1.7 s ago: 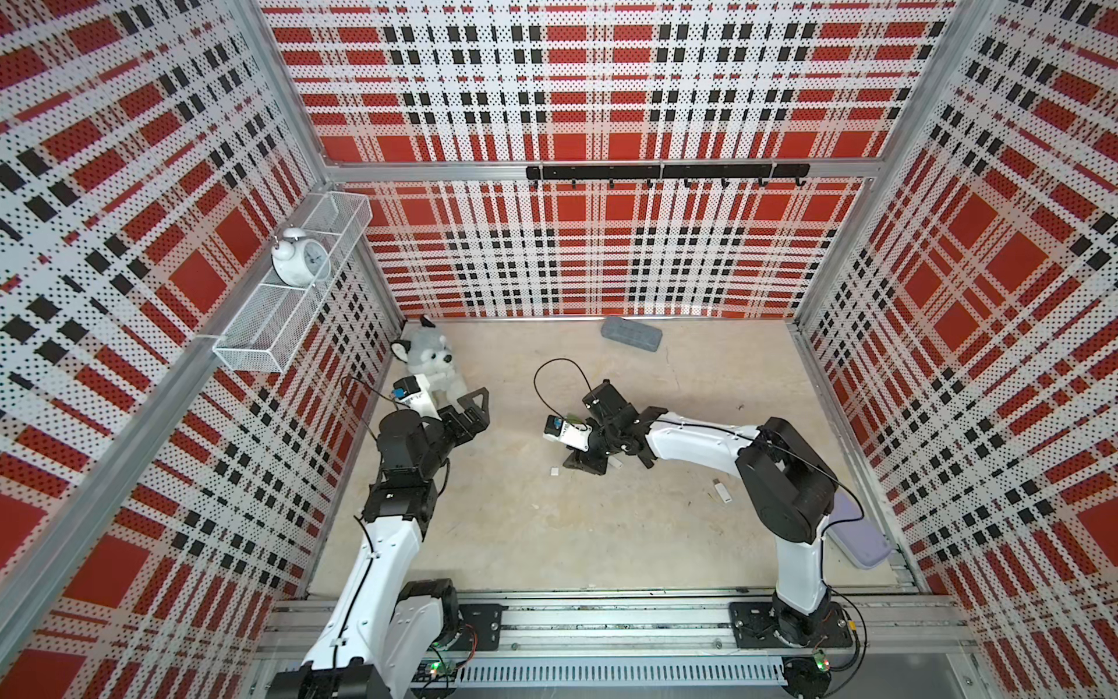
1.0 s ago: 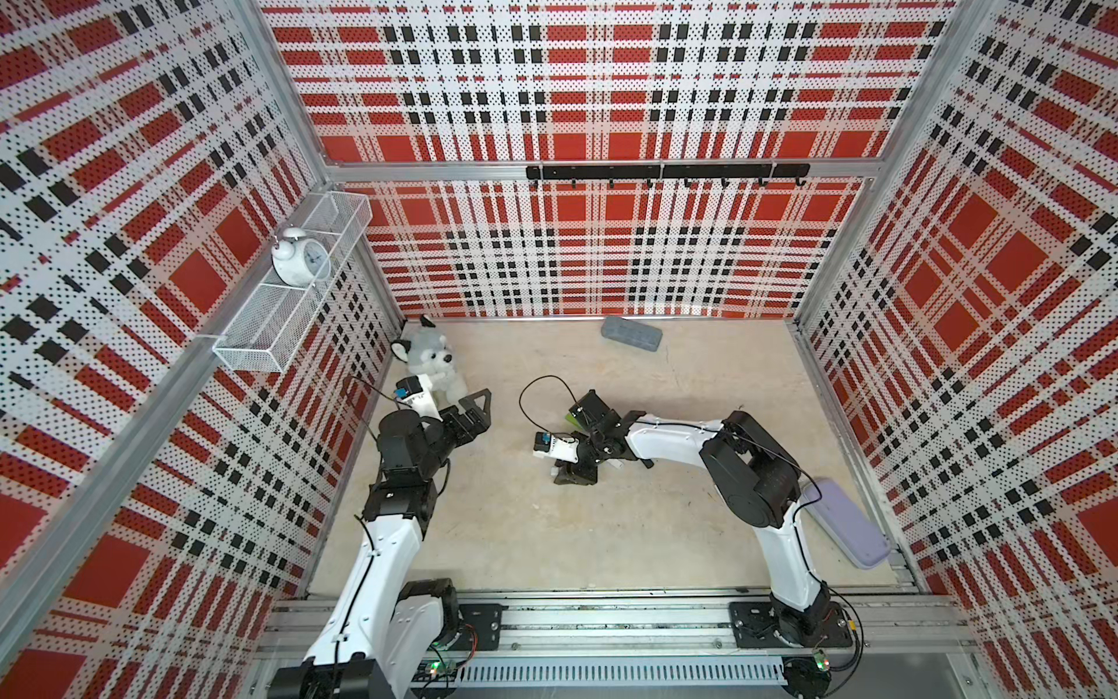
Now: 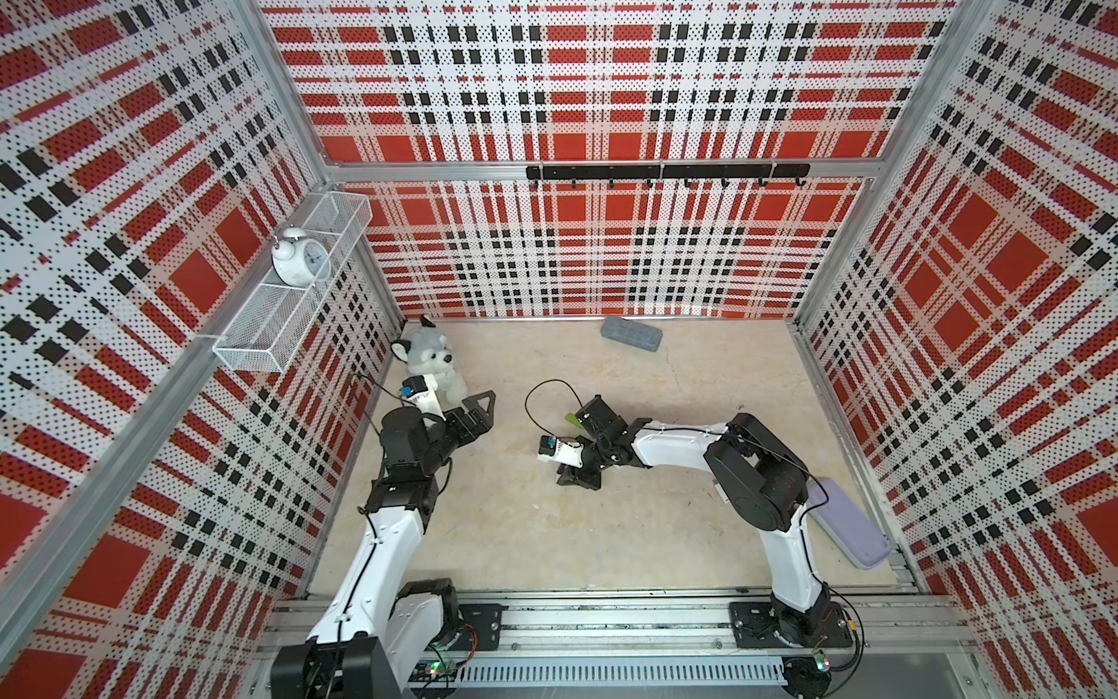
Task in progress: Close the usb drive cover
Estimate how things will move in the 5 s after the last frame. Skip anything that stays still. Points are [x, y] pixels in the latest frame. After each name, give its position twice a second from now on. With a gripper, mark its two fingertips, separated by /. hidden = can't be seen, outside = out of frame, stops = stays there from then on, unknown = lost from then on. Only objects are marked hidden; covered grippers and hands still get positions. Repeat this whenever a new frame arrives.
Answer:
robot's left gripper: [462, 409]/[492, 394] [464, 409]/[494, 394] [478, 414]/[505, 401] [534, 429]/[552, 425] [582, 434]/[591, 435] [588, 436]/[593, 436] [593, 434]/[596, 434] [595, 431]/[596, 431] [585, 414]/[586, 414] [595, 409]/[596, 409] [593, 413]/[595, 414]
robot's right gripper: [560, 483]/[561, 474] [562, 482]/[563, 472] [567, 483]/[568, 476] [586, 453]/[588, 444] [592, 441]/[594, 431] [592, 440]/[594, 430] [592, 440]/[594, 430] [593, 442]/[598, 424] [669, 411]/[702, 398] [710, 475]/[743, 478] [712, 494]/[732, 495]

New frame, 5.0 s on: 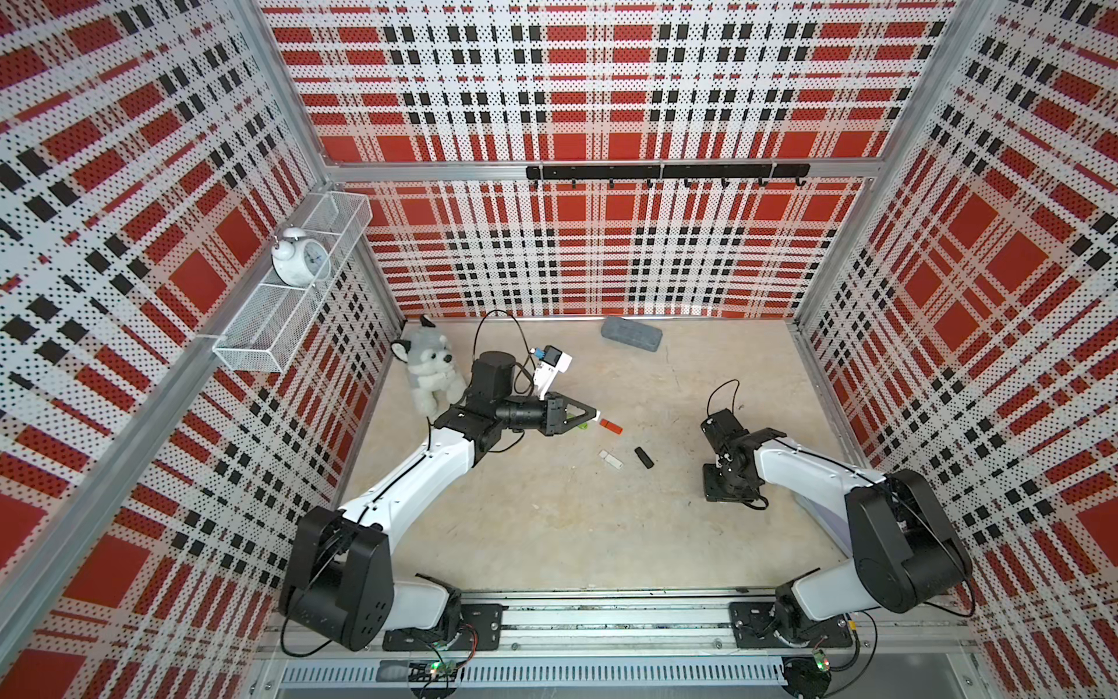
robot's right gripper: [712, 494]/[732, 495] [712, 494]/[727, 495] [713, 493]/[723, 493] [695, 447]/[703, 445] [649, 424]/[656, 415] [621, 435]/[627, 424] [615, 423]/[621, 412] stops

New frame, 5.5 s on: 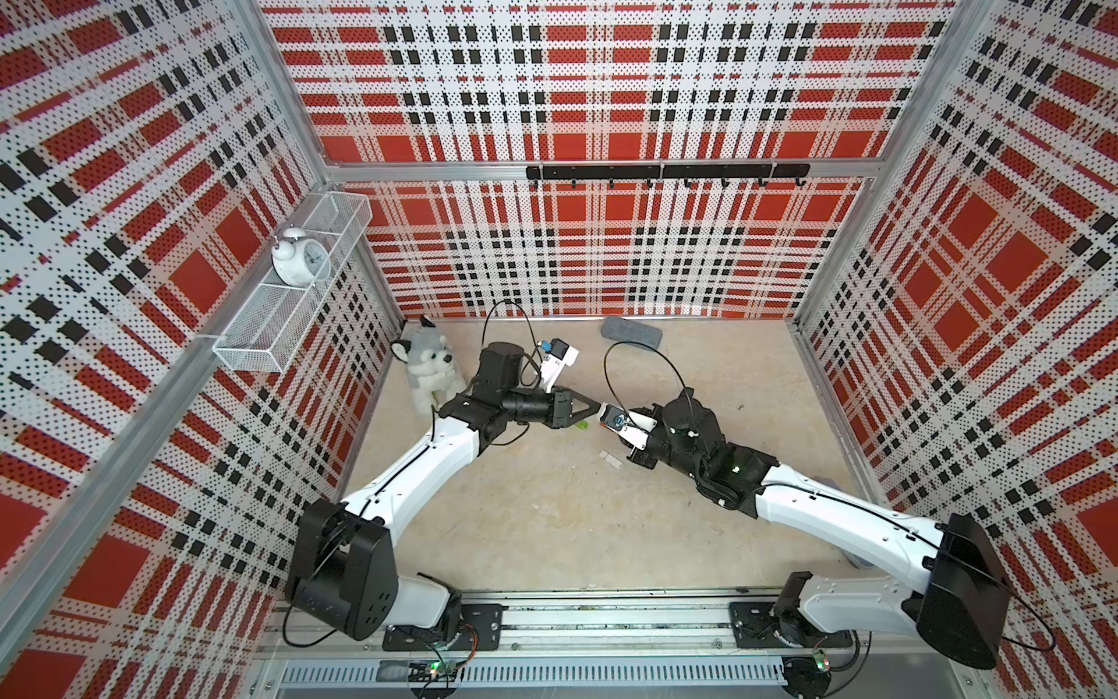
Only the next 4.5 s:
small white usb cap: [603, 407] [603, 407] [603, 406] [601, 405] hidden [592, 477] stops
robot's left gripper: [598, 408]/[600, 409] [600, 407]/[602, 408] [601, 408]/[603, 409] [600, 405]/[603, 406] [564, 381]/[585, 390] [468, 378]/[508, 378] [442, 389]/[486, 380] [416, 433]/[461, 417] [431, 424]/[475, 416] [424, 417]/[469, 404]
robot's right gripper: [612, 423]/[617, 412] [610, 421]/[615, 410] [609, 421]/[614, 410] [608, 419]/[614, 409] [618, 454]/[623, 444] [600, 489]/[605, 482] [603, 479]/[625, 454] [733, 402]/[783, 404] [728, 422]/[773, 421] [735, 402]/[781, 406]

